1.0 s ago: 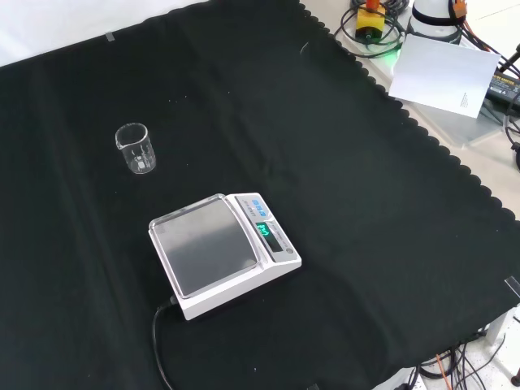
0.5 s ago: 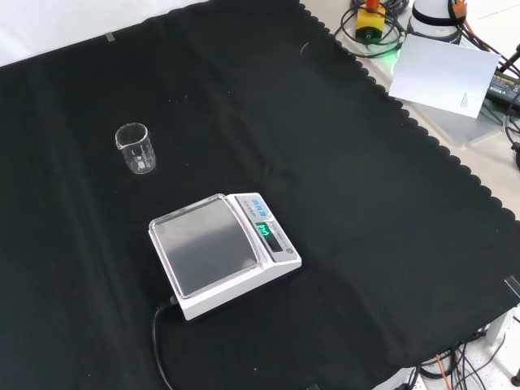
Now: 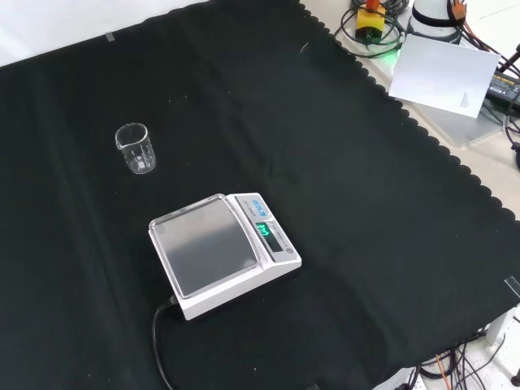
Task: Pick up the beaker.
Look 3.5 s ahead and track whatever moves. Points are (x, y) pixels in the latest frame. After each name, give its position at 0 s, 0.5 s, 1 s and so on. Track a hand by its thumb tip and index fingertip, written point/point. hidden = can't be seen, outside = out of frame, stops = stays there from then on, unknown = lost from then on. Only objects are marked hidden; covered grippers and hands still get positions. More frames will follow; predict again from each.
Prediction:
white robot hand: outside outside (209, 39)/(134, 4) (185, 71)/(113, 43) (161, 103)/(91, 82) (158, 120)/(87, 105) (161, 135)/(87, 125) (156, 154)/(87, 149)

